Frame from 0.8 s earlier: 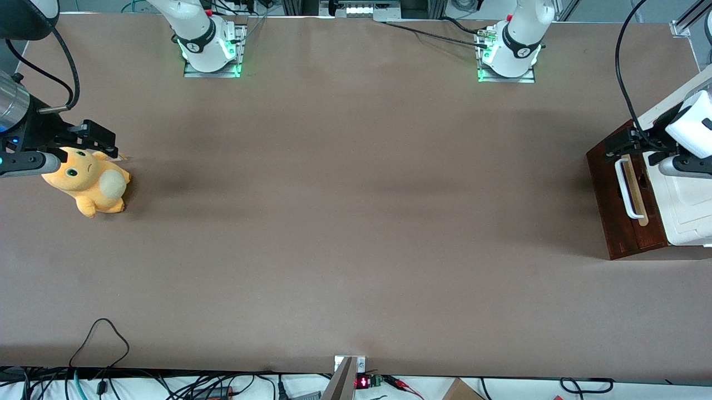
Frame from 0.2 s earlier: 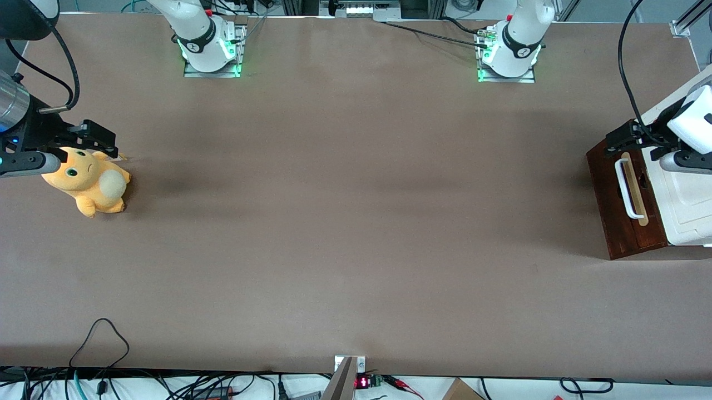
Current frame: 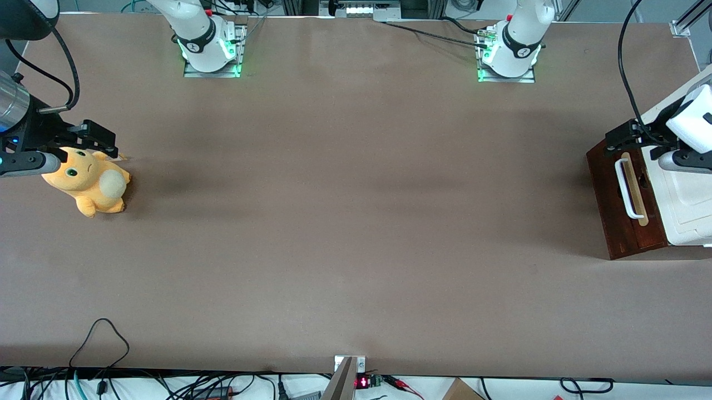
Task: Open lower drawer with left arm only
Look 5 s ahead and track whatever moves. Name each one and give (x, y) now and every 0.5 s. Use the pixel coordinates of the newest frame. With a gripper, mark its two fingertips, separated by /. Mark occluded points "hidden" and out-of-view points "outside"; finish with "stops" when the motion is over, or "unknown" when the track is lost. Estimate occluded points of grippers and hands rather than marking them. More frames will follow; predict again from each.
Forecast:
gripper: (606, 153)/(651, 156) (604, 148)/(648, 152) (602, 149)/(645, 152) (608, 157)/(658, 156) (594, 166)/(636, 154) (596, 167)/(626, 152) (601, 182)/(624, 170) (617, 192)/(642, 181) (622, 189)/(639, 182) (627, 188)/(640, 182) (631, 187)/(636, 185)

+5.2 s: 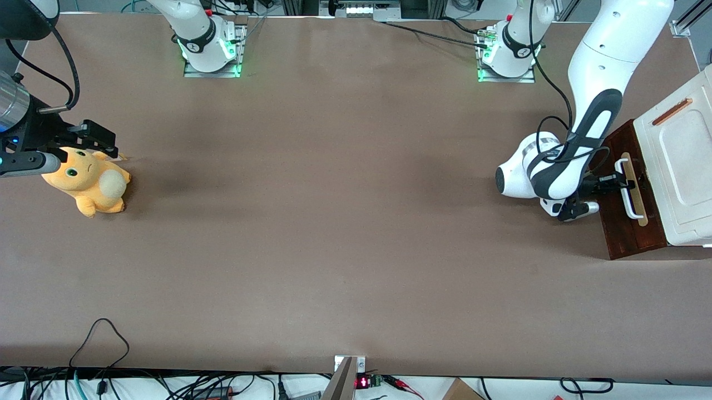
wooden drawer with white handle: (667, 189) (657, 190) (649, 190) (644, 190) (631, 191) (613, 192) stops
gripper: (631, 187)/(636, 185) (624, 188)/(629, 186) (612, 190)/(617, 188) (606, 191)/(611, 189) (592, 192)/(597, 190) (566, 197)/(574, 195) (559, 201)/(578, 196) (539, 197)/(576, 190) (545, 175)/(589, 171) (574, 159)/(618, 162) (578, 158)/(622, 161)

